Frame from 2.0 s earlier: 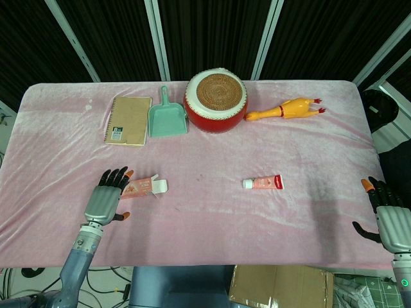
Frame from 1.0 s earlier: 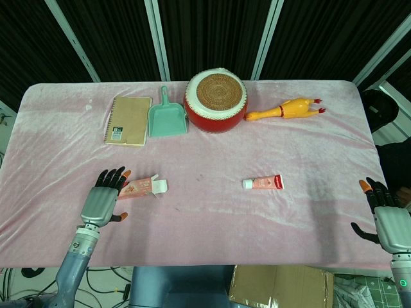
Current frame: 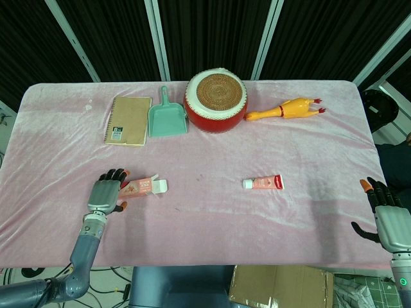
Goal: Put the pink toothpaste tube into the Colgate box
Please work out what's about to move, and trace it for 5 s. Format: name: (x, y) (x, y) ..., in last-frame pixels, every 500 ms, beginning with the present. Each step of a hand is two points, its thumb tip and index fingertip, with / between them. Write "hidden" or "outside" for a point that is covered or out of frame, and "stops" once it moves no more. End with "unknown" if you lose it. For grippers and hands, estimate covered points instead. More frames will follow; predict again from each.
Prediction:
pink Colgate box: (132, 189) (132, 190) (138, 175) (144, 155) (139, 151) (138, 149) (137, 148) (135, 148) (143, 150) (164, 155) (180, 157)
pink toothpaste tube: (264, 183) (264, 183) (264, 183) (264, 183) (264, 183) (264, 183) (262, 183) (260, 184) (265, 174) (280, 146) (281, 129)
left robot hand: (126, 203)/(128, 172) (128, 199)/(131, 181) (134, 184)/(138, 165) (138, 164)/(143, 144) (134, 160)/(139, 139) (132, 158)/(137, 138) (131, 157)/(136, 137) (130, 157)/(135, 137) (137, 159)/(142, 139) (158, 164)/(161, 144) (174, 167)/(177, 146)
right robot hand: (352, 223)/(361, 180) (353, 223)/(362, 180) (340, 216)/(346, 173) (299, 186)/(295, 155) (283, 191)/(277, 166) (275, 192)/(270, 171) (270, 191)/(266, 173) (266, 190)/(263, 176) (271, 178)/(269, 167) (289, 150)/(286, 138) (292, 132)/(288, 121)

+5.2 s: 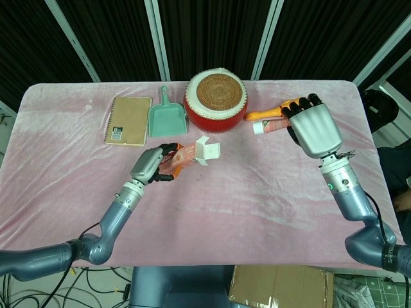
pink Colgate box: (184, 158) (192, 159) (199, 161) (207, 161) (208, 161) stops
pink toothpaste tube: (277, 124) (260, 131) (249, 135) (244, 137) (244, 140) (243, 140) (243, 141) (241, 142) (238, 144) (233, 148) (226, 153)
left robot hand: (179, 167)/(182, 146) (187, 169)/(189, 147) (195, 171)/(197, 149) (203, 172)/(205, 150) (205, 171)/(207, 149) (205, 170)/(207, 148) (205, 169)/(206, 147) (205, 169)/(206, 147) (205, 170)/(206, 147) (206, 171)/(207, 148) (210, 170)/(210, 148)
right robot hand: (289, 128)/(285, 116) (271, 133)/(265, 122) (259, 137)/(252, 127) (254, 139)/(247, 130) (254, 142)/(246, 133) (253, 142)/(245, 133) (252, 143)/(244, 134) (250, 145)/(243, 136) (246, 147)/(239, 139) (242, 150)/(235, 142) (238, 153)/(225, 139)

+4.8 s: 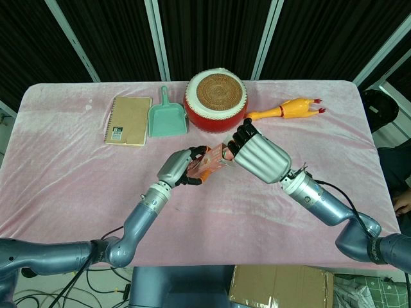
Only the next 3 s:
pink Colgate box: (209, 161) (211, 159) (210, 150) (199, 152) (185, 165) (191, 180) (191, 180)
pink toothpaste tube: (227, 153) (224, 153) (209, 151) (196, 154) (182, 166) (187, 180) (187, 180)
left robot hand: (209, 171)/(209, 148) (211, 170)/(211, 147) (208, 161)/(207, 138) (195, 163)/(195, 141) (175, 175)/(178, 153) (155, 188)/(157, 153) (116, 191)/(116, 147)
right robot hand: (239, 153)/(231, 147) (237, 153)/(217, 127) (251, 141)/(227, 111) (280, 128)/(259, 94) (302, 131)/(284, 93) (319, 148)/(311, 107) (346, 188)/(354, 142)

